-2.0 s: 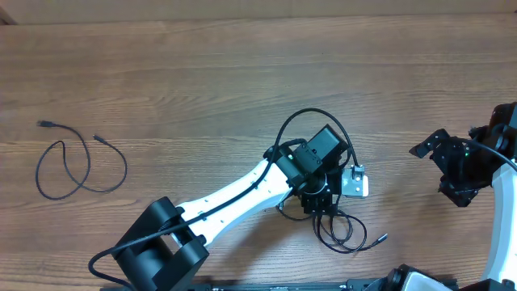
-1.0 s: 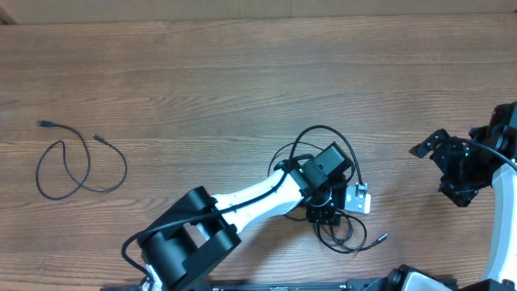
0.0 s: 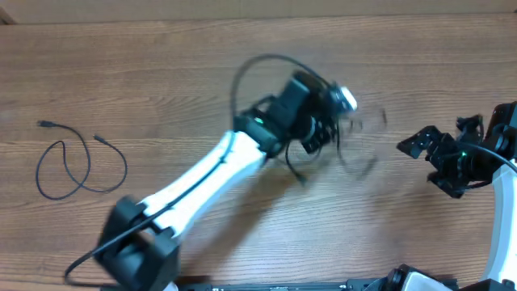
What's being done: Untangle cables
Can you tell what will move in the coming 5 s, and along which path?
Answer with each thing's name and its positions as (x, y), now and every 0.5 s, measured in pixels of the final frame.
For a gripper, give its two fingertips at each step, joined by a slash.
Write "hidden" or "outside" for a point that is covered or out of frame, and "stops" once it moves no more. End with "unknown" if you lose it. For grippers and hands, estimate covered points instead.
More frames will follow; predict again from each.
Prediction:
thin black cable with white tag: (319, 144) (309, 135) (308, 145) (312, 146) (313, 147) (314, 149) (316, 148) (311, 144) (307, 145) (304, 145) (301, 147)
thick black cable with silver plugs: (351, 141) (328, 123) (326, 135) (329, 140) (333, 141) (331, 146) (329, 150) (323, 147) (316, 148) (314, 148) (310, 148)
robot's left gripper: (334, 127)/(334, 127) (330, 112)/(330, 112) (341, 120)/(341, 120) (343, 120)/(343, 120) (341, 116)/(341, 117) (335, 112)/(335, 112) (279, 75)/(280, 75) (288, 88)/(305, 102) (292, 98)/(308, 110) (294, 95)/(310, 106) (298, 108)/(306, 114)
robot's right gripper: (400, 150)/(429, 177) (381, 137)/(400, 148) (374, 133)/(391, 140) (347, 124)/(370, 133) (355, 129)/(367, 140) (356, 139)/(356, 139) (366, 145)/(366, 145) (347, 132)/(347, 132) (338, 132)/(338, 132) (334, 132)/(334, 132) (328, 132)/(328, 132)

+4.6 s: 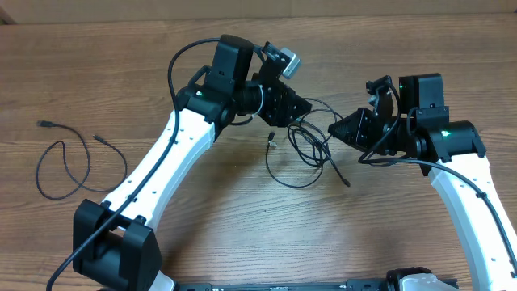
thin black cable with white tag: (304, 145) (300, 147) (286, 147) (257, 144) (268, 149) (275, 147) (273, 143) (270, 142) (275, 120) (275, 134) (266, 140)
thick black cable with silver plugs: (313, 148) (309, 148) (304, 146) (301, 130) (312, 138) (320, 137) (317, 137) (313, 142) (296, 129) (290, 151) (289, 149)
robot's left gripper: (296, 97)/(311, 108) (301, 111)/(302, 112) (285, 101)/(285, 101) (284, 101)/(285, 101) (303, 103)/(303, 103) (314, 111)/(314, 111) (320, 116)/(320, 116) (289, 96)/(289, 96) (281, 65)/(281, 65) (292, 80)/(292, 81) (275, 62)/(275, 62)
robot's right gripper: (331, 132)/(331, 132) (328, 132)/(328, 132) (347, 147)/(347, 147) (332, 134)/(345, 139) (321, 128)/(333, 130) (317, 109)/(331, 107) (307, 108)/(320, 106) (336, 111)/(353, 118) (312, 118)/(333, 122) (293, 111)/(308, 107) (297, 133)/(313, 132)

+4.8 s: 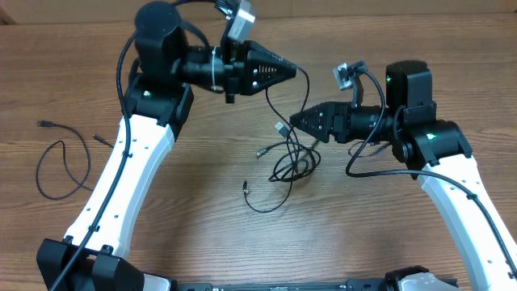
thin black cable with white tag: (279, 141) (246, 137) (259, 137) (272, 136) (289, 126) (290, 127) (272, 129) (267, 130) stops
thick black cable with silver plugs: (292, 160) (283, 133) (293, 129) (303, 126) (314, 124) (317, 136) (304, 136) (301, 138) (301, 141) (301, 143) (296, 146)
robot's left gripper: (293, 68)/(293, 68) (268, 62)/(268, 62) (298, 77)/(298, 77) (308, 86)/(308, 86) (314, 93)/(314, 94) (300, 72)/(300, 72) (282, 62)/(282, 63) (282, 66)/(282, 66) (282, 67)/(282, 67) (282, 66)/(282, 66) (255, 73)/(275, 69)
robot's right gripper: (294, 123)/(307, 121) (300, 136)/(318, 133) (305, 132)/(326, 134) (299, 112)/(318, 113) (318, 115)/(339, 124) (327, 120)/(350, 131) (291, 141)/(307, 139) (291, 139)/(308, 135) (267, 126)/(283, 114) (272, 120)/(272, 120) (273, 126)/(273, 126)

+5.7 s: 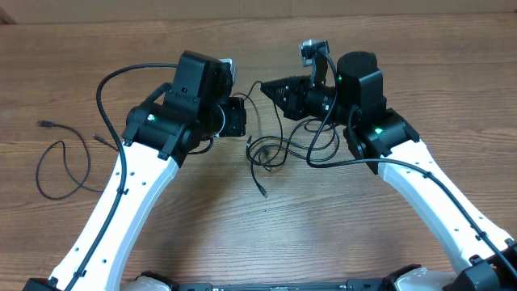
thin black cable with white tag: (271, 128) (278, 117) (285, 110) (286, 111) (286, 111) (288, 110) (278, 114) (221, 133) (268, 129) (284, 125) (289, 121)
thick black cable with silver plugs: (289, 150) (291, 148) (293, 145) (293, 145) (293, 145) (291, 145) (270, 141) (218, 134) (244, 133) (273, 136) (279, 131)
robot's left gripper: (235, 116)/(245, 116) (247, 125)/(256, 124) (250, 138)/(264, 137) (262, 150)/(272, 150) (262, 154)/(273, 156) (267, 160)/(267, 160) (207, 117)/(207, 117) (172, 116)/(172, 116) (231, 103)/(232, 103) (264, 100)/(264, 100) (277, 95)/(277, 95)
robot's right gripper: (265, 85)/(265, 85) (282, 48)/(282, 48) (302, 56)/(302, 56) (302, 60)/(302, 60) (302, 60)/(302, 60) (302, 65)/(302, 65) (351, 109)/(351, 109) (370, 120)/(370, 120) (327, 105)/(338, 108) (284, 128)/(295, 125) (282, 127)/(292, 124)

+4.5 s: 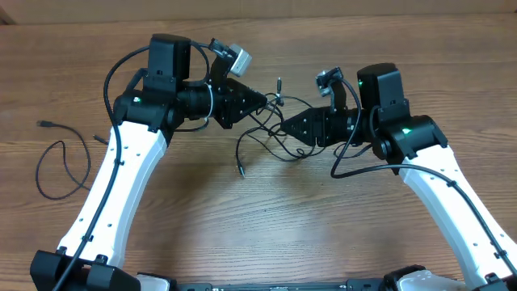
thin black cable with white tag: (284, 125) (289, 121) (289, 132) (289, 143) (288, 146) (286, 153) (285, 158) (288, 158) (288, 153) (284, 120) (260, 55)
thick black cable with silver plugs: (273, 136) (279, 131) (273, 136) (268, 141) (265, 144) (266, 147) (267, 148) (267, 148) (267, 148) (269, 143) (282, 116)
robot's left gripper: (264, 100)/(264, 100) (277, 95)/(277, 95) (289, 94)/(289, 94) (257, 91)/(258, 90) (257, 91)/(257, 91) (237, 119)/(239, 118) (242, 121)/(260, 122) (267, 155)/(283, 153) (290, 160)/(290, 160) (309, 61)/(309, 61) outside
robot's right gripper: (284, 128)/(295, 125) (282, 127)/(292, 124) (291, 116)/(292, 116) (319, 155)/(319, 155) (321, 140)/(339, 142) (320, 143)/(344, 145) (320, 144)/(345, 146) (366, 139)/(392, 154) stops

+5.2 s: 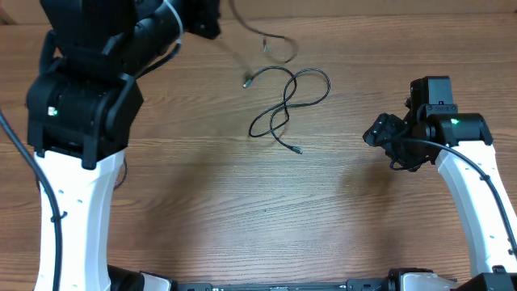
thin black cable with white tag: (250, 28) (129, 89) (40, 109) (61, 164) (53, 166) stops
thick black cable with silver plugs: (288, 105) (288, 105) (288, 105) (288, 105) (288, 105) (288, 105) (287, 105) (285, 106) (276, 92) (264, 75) (254, 61)
robot's left gripper: outside (86, 12)/(86, 12) outside (23, 68)/(62, 35) (149, 39)/(193, 33) (252, 94)/(282, 113) (252, 123)/(283, 139) (269, 136)/(273, 138) (243, 108)/(244, 108) (182, 15)/(182, 15) (235, 59)/(235, 59)
robot's right gripper: (367, 140)/(393, 155) (367, 140)/(393, 155) (367, 140)/(393, 155) (367, 140)/(393, 155) (366, 141)/(395, 158) (365, 141)/(396, 159) (365, 141)/(396, 159) (365, 141)/(396, 159) (365, 141)/(396, 159) (364, 138)/(397, 158) (331, 117)/(359, 125)

